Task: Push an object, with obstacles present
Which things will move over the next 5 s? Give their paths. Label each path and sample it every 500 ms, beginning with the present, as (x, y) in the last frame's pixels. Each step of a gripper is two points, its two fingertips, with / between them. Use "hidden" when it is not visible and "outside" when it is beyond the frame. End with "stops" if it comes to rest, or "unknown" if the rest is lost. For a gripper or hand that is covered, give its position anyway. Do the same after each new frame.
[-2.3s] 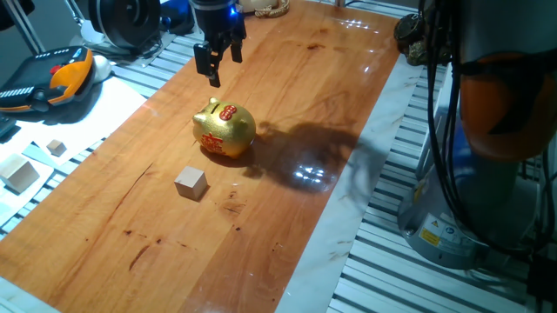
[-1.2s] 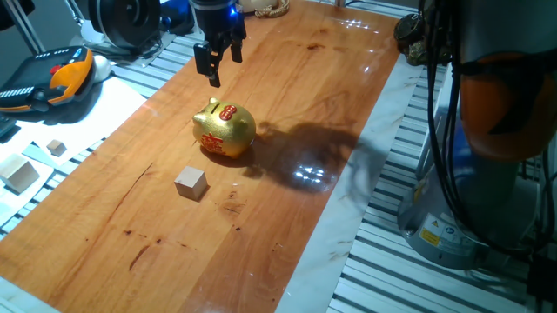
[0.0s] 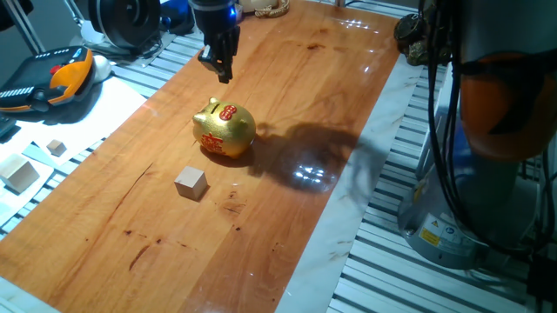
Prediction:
gripper: (224, 81)/(227, 76) (223, 83)/(223, 83) (215, 95)/(215, 95) (210, 106)/(210, 106) (208, 114)/(208, 114) (208, 127)/(208, 127) (207, 134)/(207, 134) (207, 134)/(207, 134) (206, 135)/(206, 135) (201, 144)/(201, 144) (196, 158)/(196, 158)

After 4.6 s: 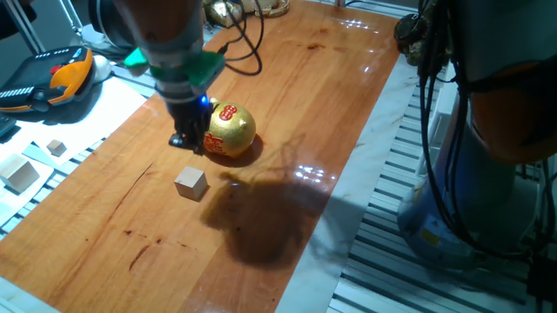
small wooden cube: (191, 183) (191, 183) (191, 183) (191, 183) (191, 183) (191, 183) (190, 183) (187, 183) (182, 180) (177, 178) (172, 177)
gripper: (199, 149)/(199, 149) (198, 161)/(198, 161) (204, 172)/(204, 172) (206, 177)/(206, 177) (205, 180)/(205, 180) (205, 183)/(205, 183) (200, 181)/(200, 181) (195, 180)/(195, 180) (190, 178)/(190, 178) (184, 174)/(184, 174) (179, 170)/(179, 170)

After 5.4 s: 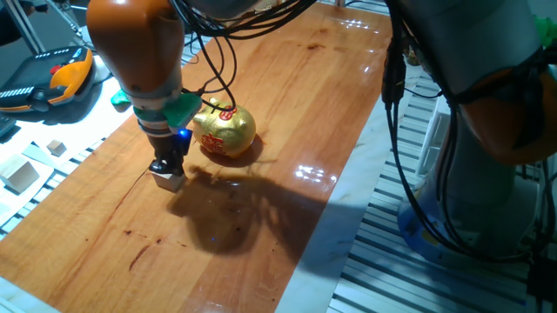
small wooden cube: (169, 176) (169, 176) (169, 176) (169, 176) (167, 175) (164, 173) (163, 173) (163, 173) (162, 173) (157, 170) (157, 170)
gripper: (177, 171)/(177, 171) (178, 168)/(178, 168) (183, 167)/(183, 167) (182, 173)/(182, 173) (176, 174)/(176, 174) (173, 170)/(173, 170) (171, 170)/(171, 170) (171, 170)/(171, 170) (171, 170)/(171, 170) (167, 168)/(167, 168) (165, 167)/(165, 167)

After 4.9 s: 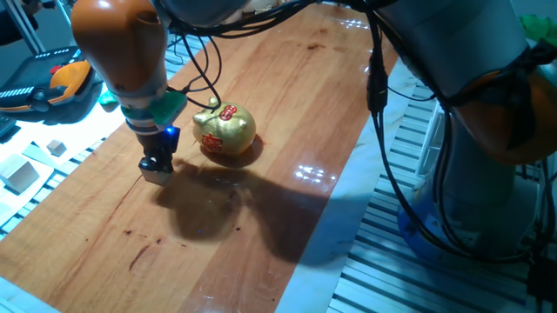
small wooden cube: (157, 170) (157, 170) (157, 170) (157, 170) (157, 170) (157, 169) (159, 166) (160, 163) (163, 159) (167, 154) (170, 150)
gripper: (165, 167)/(165, 167) (166, 164)/(166, 164) (157, 169)/(157, 169) (144, 176)/(144, 176) (140, 173)/(140, 173) (144, 172)/(144, 172) (148, 170)/(148, 170) (150, 167)/(150, 167) (155, 163)/(155, 163) (159, 157)/(159, 157) (163, 153)/(163, 153)

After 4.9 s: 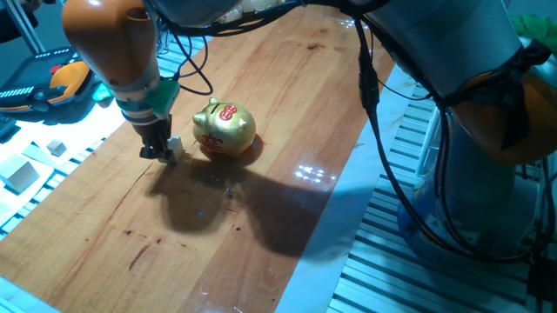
small wooden cube: (170, 150) (171, 148) (174, 144) (175, 142) stops
gripper: (162, 154)/(162, 154) (164, 152)/(164, 152) (168, 147)/(168, 147) stops

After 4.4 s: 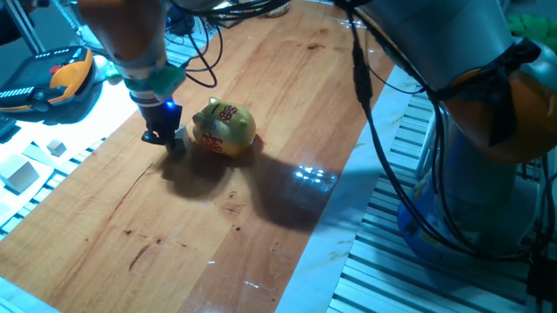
small wooden cube: (176, 140) (176, 139) (177, 137) (179, 135) (182, 130) (186, 122) (188, 118) (194, 112) (201, 105) (206, 101) (209, 98)
gripper: (168, 145)/(168, 145) (169, 145)/(169, 145) (169, 144)/(169, 144) (168, 135)/(168, 135) (173, 132)/(173, 132) (176, 124)/(176, 124) (179, 118)/(179, 118) (185, 113)/(185, 113) (192, 106)/(192, 106) (197, 101)/(197, 101) (199, 98)/(199, 98)

